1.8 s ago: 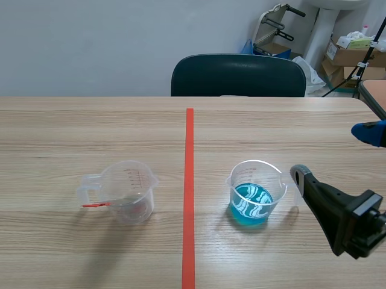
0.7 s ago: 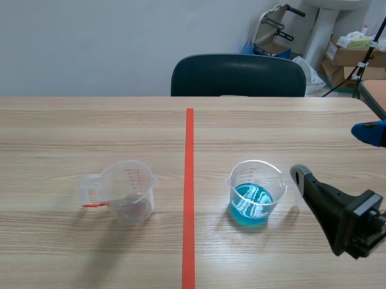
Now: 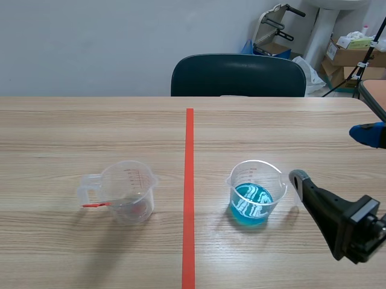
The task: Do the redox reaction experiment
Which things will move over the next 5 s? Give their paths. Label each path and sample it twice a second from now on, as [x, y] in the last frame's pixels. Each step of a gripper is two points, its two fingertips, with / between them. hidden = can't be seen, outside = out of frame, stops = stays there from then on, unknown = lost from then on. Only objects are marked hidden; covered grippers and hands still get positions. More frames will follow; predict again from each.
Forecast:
metal strip with red tab: [115, 204] [115, 204] [115, 204] [115, 204] [115, 204] [115, 204] [114, 199] [114, 196] [112, 181] [106, 143] [97, 110]
robot's left gripper: outside outside outside outside outside outside outside outside outside/[3, 183] outside/[12, 163] outside/[11, 165]
robot's right gripper: [302, 172]/[359, 134] [266, 190]/[313, 135] [189, 201]/[227, 129] [143, 229]/[171, 157] [98, 233]/[128, 161] [89, 208]/[110, 163] [97, 195]/[105, 178] [101, 187]/[102, 185] [101, 163]/[102, 162] [93, 116]/[94, 115] [73, 62]/[75, 61]

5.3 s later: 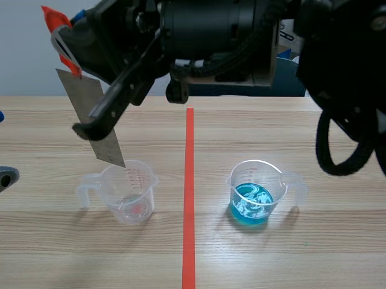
metal strip with red tab: [88, 98] [87, 93] [86, 92] [86, 92] [86, 92] [86, 92] [91, 95] [125, 95] [194, 84] [254, 102] [282, 107]
robot's right gripper: [65, 39]/[66, 38] [63, 27]/[65, 26] [62, 27]/[64, 26] [62, 27]/[64, 26] [62, 27]/[64, 26] [62, 27]/[64, 26] [65, 31]/[67, 30] [104, 47]/[105, 46] [195, 25]/[196, 24] [268, 45]/[268, 44] [306, 45]/[307, 44]

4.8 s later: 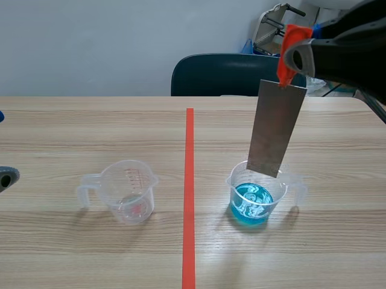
metal strip with red tab: [277, 111] [288, 101] [288, 101] stops
robot's left gripper: outside/[9, 165] outside/[9, 165] outside/[9, 165] outside/[9, 165] outside/[9, 165] outside/[9, 165] outside/[9, 165] outside/[9, 165] outside/[9, 165] outside outside
robot's right gripper: [295, 52]/[295, 51] [308, 44]/[309, 42] stops

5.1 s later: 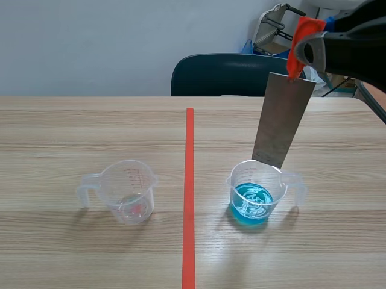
robot's left gripper: outside [64, 195]/[64, 196] [149, 205]/[150, 206] [193, 194]/[193, 194] [224, 189]/[224, 189] [233, 175]/[233, 175] [233, 176]/[233, 176] [229, 180]/[229, 180] [222, 182]/[222, 182] [187, 189]/[198, 214] [153, 179]/[174, 246]

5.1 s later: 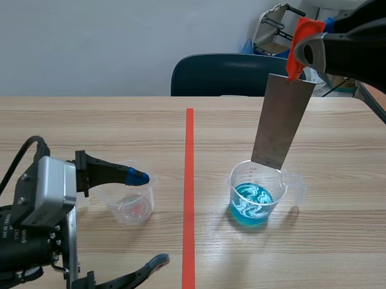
metal strip with red tab: [285, 104] [285, 104] [285, 104] [285, 104] [285, 104] [285, 104] [285, 104] [285, 104] [284, 104] [281, 114] [275, 134]
robot's left gripper: [146, 182]/[165, 249] [113, 184]/[130, 247] [110, 171]/[131, 228] [108, 163]/[130, 218] [109, 163]/[131, 218] [111, 167]/[133, 222] stops
robot's right gripper: [306, 46]/[306, 45] [306, 46]/[306, 45] [306, 46]/[306, 45] [306, 46]/[306, 45] [306, 46]/[306, 45] [306, 46]/[306, 45] [306, 46]/[306, 45] [306, 46]/[306, 45] [306, 46]/[306, 45] [305, 52]/[305, 51] [294, 86]/[294, 85]

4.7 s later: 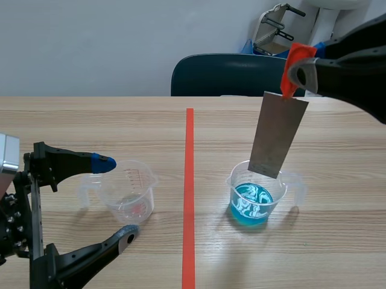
metal strip with red tab: [279, 119] [273, 143] [266, 155] [262, 164] [258, 171] [256, 175] stops
robot's right gripper: [299, 68]/[299, 66] [290, 98]/[290, 97] [279, 117]/[280, 116] [267, 141]/[267, 140] [260, 147]/[260, 146] [260, 147]/[260, 146] [260, 147]/[260, 146] [263, 148]/[263, 147] stops

